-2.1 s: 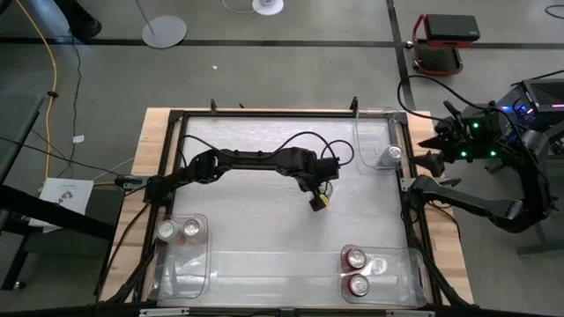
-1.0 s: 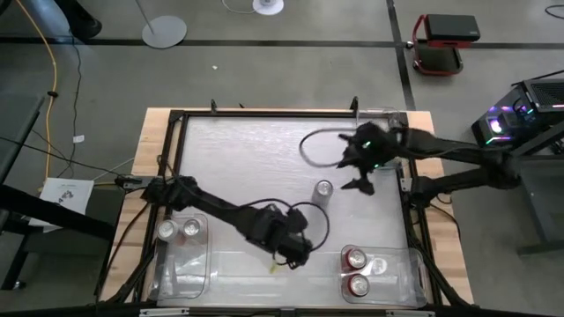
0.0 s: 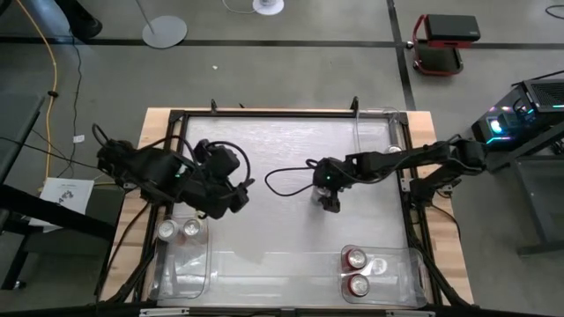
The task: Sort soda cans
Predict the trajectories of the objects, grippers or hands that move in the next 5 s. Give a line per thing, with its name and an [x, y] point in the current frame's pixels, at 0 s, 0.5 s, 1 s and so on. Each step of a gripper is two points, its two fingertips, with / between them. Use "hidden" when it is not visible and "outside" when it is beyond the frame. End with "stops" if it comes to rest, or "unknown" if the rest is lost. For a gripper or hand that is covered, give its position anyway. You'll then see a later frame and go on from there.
silver soda can: [321, 192] [335, 180] [373, 156] [371, 157] [370, 160] stops
robot's right gripper: [317, 200]/[319, 182] [329, 185]/[334, 171] [373, 149]/[386, 140] [368, 153]/[381, 144] [365, 160]/[376, 152] [364, 161]/[376, 153] [363, 163]/[375, 154] [360, 160]/[374, 150] [369, 153]/[384, 142] [382, 160]/[389, 149] [406, 152]/[398, 140]

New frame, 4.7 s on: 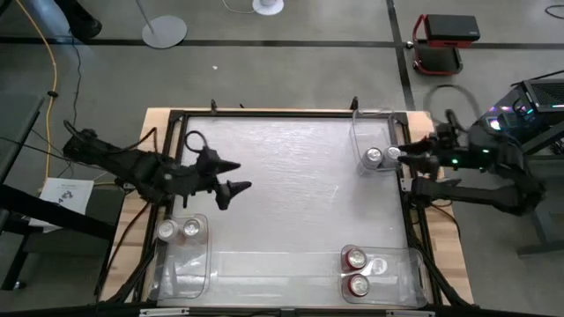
robot's left gripper: [241, 164]/[251, 182] [241, 157]/[247, 170] [236, 152]/[242, 163] [232, 147]/[239, 156] [230, 149]/[239, 158] [236, 155]/[243, 169] [236, 155]/[235, 170] [227, 156]/[225, 171] [226, 166]/[226, 184] [225, 173]/[225, 192] [226, 189]/[225, 192]
robot's right gripper: [395, 158]/[397, 149] [405, 158]/[393, 145] [393, 172]/[382, 158] [373, 179]/[368, 164] [363, 181]/[358, 166] [356, 181]/[355, 168] stops

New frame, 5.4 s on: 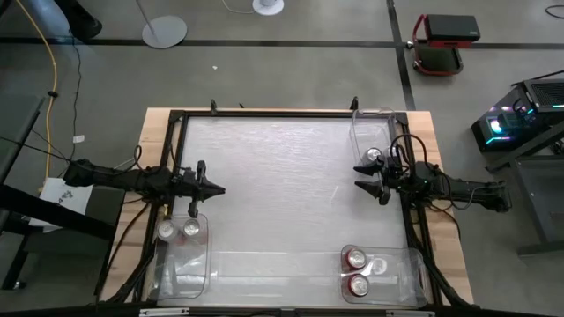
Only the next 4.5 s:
robot's right gripper: [355, 182]/[354, 169] [355, 180]/[355, 166] [355, 179]/[355, 164] [354, 183]/[354, 175] [352, 184]/[352, 183] stops

